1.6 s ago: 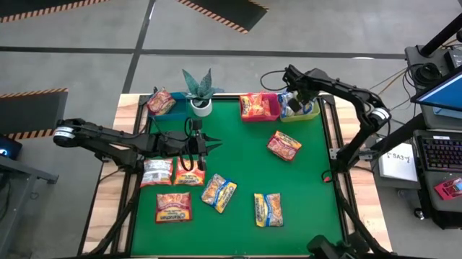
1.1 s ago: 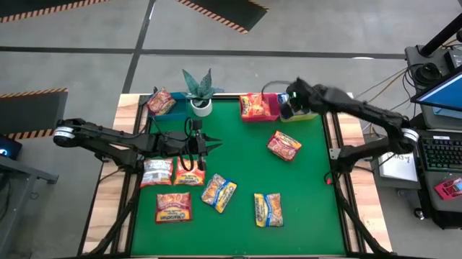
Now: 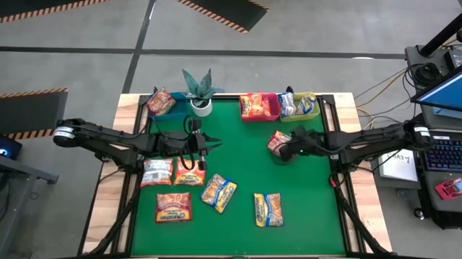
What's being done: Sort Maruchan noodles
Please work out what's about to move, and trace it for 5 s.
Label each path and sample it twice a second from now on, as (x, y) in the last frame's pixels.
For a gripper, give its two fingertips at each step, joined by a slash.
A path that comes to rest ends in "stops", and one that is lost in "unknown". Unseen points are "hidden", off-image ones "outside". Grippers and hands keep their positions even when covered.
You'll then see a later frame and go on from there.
dark red noodle packet: (282, 146) (263, 153) (252, 158) stops
robot's left gripper: (221, 141)/(221, 143) (221, 141)/(221, 143) (222, 142)/(222, 144) (230, 150)/(230, 151) (234, 152)/(234, 154) (234, 153)/(234, 156) (235, 152)/(237, 160) (238, 160)/(239, 168) (242, 164)/(242, 169) stops
robot's right gripper: (286, 143)/(287, 143) (272, 155)/(273, 155) (257, 154)/(258, 154) (263, 157)/(263, 156) (262, 157)/(263, 156) (267, 156)/(267, 156) (262, 152)/(262, 151) (264, 149)/(266, 148) (263, 150)/(271, 145) (258, 150)/(265, 146) (250, 154)/(255, 149)

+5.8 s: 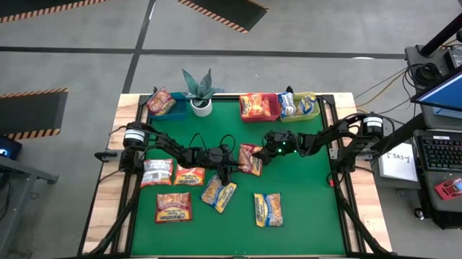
dark red noodle packet: (250, 159) (250, 158) (247, 159) (245, 161) (244, 161) (243, 161) (240, 160) (233, 156) (197, 128) (161, 90) (160, 82)
robot's left gripper: (241, 166)/(241, 170) (240, 164)/(241, 168) (236, 150)/(237, 159) (235, 144)/(236, 155) (239, 151)/(239, 159) (239, 155)/(239, 155) (239, 154)/(239, 154) (233, 153)/(233, 153) (198, 115)/(198, 115) (161, 85)/(161, 85) (156, 76)/(156, 76)
robot's right gripper: (251, 155)/(254, 152) (252, 154)/(253, 152) (249, 154)/(250, 151) (246, 157)/(246, 154) (246, 157)/(246, 154) (245, 157)/(246, 154) (244, 157)/(244, 154) (246, 154)/(246, 144) (255, 142)/(256, 130) (250, 147)/(250, 136) (249, 148)/(249, 137)

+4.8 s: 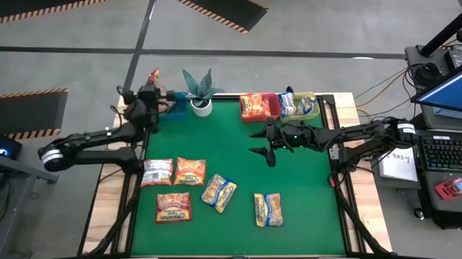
dark red noodle packet: (154, 82) (170, 83) (174, 89) (177, 96) (180, 102) stops
robot's left gripper: (151, 78)/(151, 78) (165, 76)/(165, 76) (174, 77)/(174, 77) (178, 87)/(178, 87) (179, 92)/(180, 92) (181, 96)/(186, 97) (179, 99)/(185, 100) (184, 110)/(189, 113) (208, 155)/(209, 161) (211, 189)/(211, 194) (211, 196)/(211, 200)
robot's right gripper: (249, 148)/(249, 137) (249, 148)/(249, 137) (249, 149)/(249, 137) (249, 149)/(250, 138) (249, 149)/(250, 138) (248, 148)/(249, 136) (249, 148)/(250, 138) (254, 163)/(257, 155) (261, 182)/(264, 176) (268, 196)/(272, 188) (267, 188)/(272, 181)

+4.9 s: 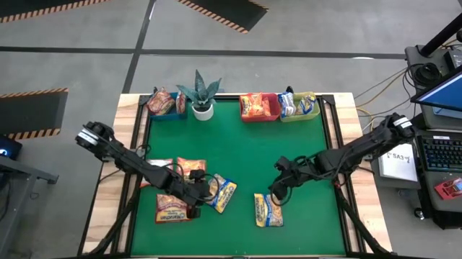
blue and yellow noodle packet: (219, 193) (220, 190) (225, 178) (224, 177) (223, 176) (223, 175) (224, 174) (228, 169) (251, 145) (273, 122) (291, 104)
robot's left gripper: (212, 196)/(211, 200) (211, 194)/(211, 198) (216, 183)/(216, 186) (214, 184)/(215, 187) (216, 182)/(217, 186) (216, 183)/(217, 186) (213, 176)/(213, 180) (209, 163)/(210, 167) (209, 150)/(210, 154) (209, 138)/(211, 142) (208, 132)/(210, 136)
robot's right gripper: (270, 189)/(275, 182) (248, 191)/(253, 183) (240, 179)/(246, 170) (235, 174)/(242, 164) (223, 179)/(227, 171) (224, 178)/(226, 174) (225, 175)/(225, 175) (230, 165)/(231, 165) (273, 112)/(273, 112) (299, 89)/(299, 89) (296, 95)/(296, 95)

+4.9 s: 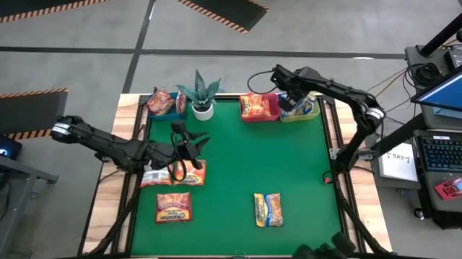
orange noodle packet: (190, 171) (190, 171) (190, 171) (190, 171) (190, 171) (191, 171) (199, 168) (207, 166) (212, 165) (214, 165) (216, 165)
robot's left gripper: (208, 132)/(210, 136) (208, 133)/(210, 136) (208, 133)/(210, 136) (208, 133)/(210, 136) (208, 133)/(210, 136) (208, 133)/(210, 137) (201, 162)/(202, 166) (188, 173)/(189, 177) (210, 168)/(210, 172) (198, 170)/(198, 173) (205, 171)/(205, 175)
robot's right gripper: (297, 93)/(297, 93) (294, 98)/(294, 98) (293, 98)/(293, 97) (293, 107)/(294, 107) (292, 106)/(293, 105) (294, 102)/(299, 99) (280, 119)/(284, 116) (267, 141)/(269, 138) (250, 150)/(254, 145) (234, 157)/(241, 150) (222, 161)/(229, 153)

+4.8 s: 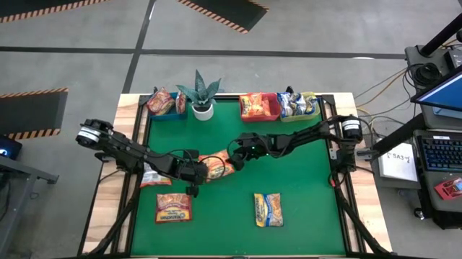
orange noodle packet: (217, 165) (215, 164) (215, 163) (215, 163) (216, 163) (220, 160) (230, 150) (246, 133) (262, 115) (271, 105) (271, 106)
robot's left gripper: (203, 171)/(203, 175) (202, 171)/(202, 174) (208, 170)/(208, 173) (208, 170)/(209, 173) (210, 170)/(210, 173) (210, 166)/(210, 169) (205, 149)/(205, 153) (198, 135)/(199, 139) stops
robot's right gripper: (226, 160)/(233, 152) (220, 161)/(227, 153) (220, 165)/(226, 156) (217, 163)/(222, 157) (219, 160)/(221, 158) (220, 158)/(220, 157) (231, 148)/(232, 147) (254, 115)/(255, 114) (273, 93)/(274, 93) (269, 100)/(270, 99) (276, 101)/(276, 100)

